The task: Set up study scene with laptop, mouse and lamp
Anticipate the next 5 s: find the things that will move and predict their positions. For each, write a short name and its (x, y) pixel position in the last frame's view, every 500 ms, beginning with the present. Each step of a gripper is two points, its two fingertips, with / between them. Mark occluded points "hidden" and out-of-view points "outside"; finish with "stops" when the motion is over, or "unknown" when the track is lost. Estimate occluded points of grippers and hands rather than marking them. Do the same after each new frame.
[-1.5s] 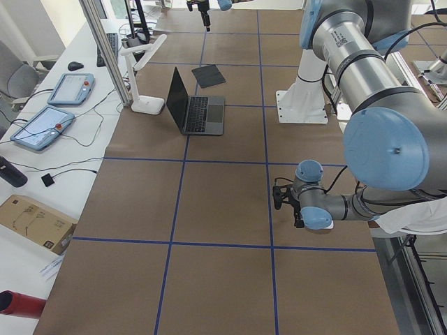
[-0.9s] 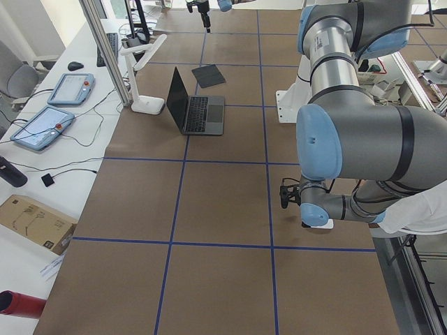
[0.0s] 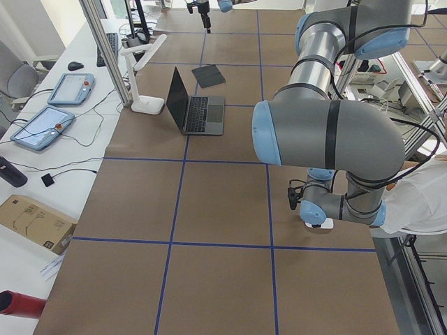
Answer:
white computer mouse: (319, 223) hidden hidden hidden hidden hidden hidden hidden hidden (312, 182) (302, 169)
robot's left gripper: (314, 226)/(311, 207) (318, 226)/(314, 208) (319, 229)/(314, 211) (320, 229)/(316, 211) (321, 229)/(317, 212) (322, 229)/(319, 214) (322, 228)/(319, 215) (323, 218)/(320, 205) (323, 204)/(320, 191) (315, 189)/(313, 176) (303, 174)/(302, 162)

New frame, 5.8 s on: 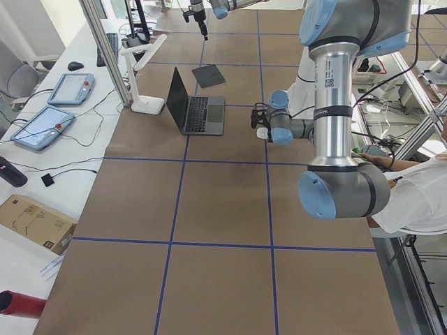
white computer mouse: (269, 133) (249, 111) (231, 90) (223, 84) (215, 79) (211, 75) (212, 76) (214, 77) stops
robot's left gripper: (268, 140)/(269, 129) (251, 113)/(251, 104) (231, 95)/(231, 87) (217, 83)/(217, 77) (214, 80)/(213, 74) (212, 81)/(212, 75) (214, 81)/(213, 74) (217, 81)/(217, 75) (218, 80)/(217, 74) (218, 78)/(218, 70) (214, 72)/(214, 63)

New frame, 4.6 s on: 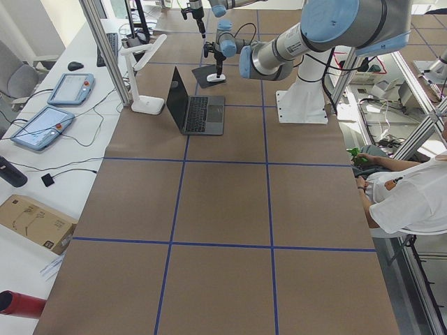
robot's left gripper: (218, 76)/(218, 68) (213, 74)/(213, 65) (203, 100)/(207, 88) (179, 148)/(188, 134) (162, 196)/(174, 177) (162, 208)/(173, 187) (162, 210)/(172, 189) (162, 208)/(171, 186) (168, 207)/(176, 185) (177, 217)/(183, 194) (175, 220)/(182, 197)
robot's right gripper: (204, 37)/(202, 31) (203, 34)/(200, 28) (201, 31)/(200, 25) (202, 22)/(202, 16) (209, 17)/(209, 11) (214, 16)/(215, 10) (214, 16)/(215, 10) (213, 15)/(214, 9) (216, 15)/(216, 10) (221, 16)/(220, 11) (223, 14)/(223, 8)

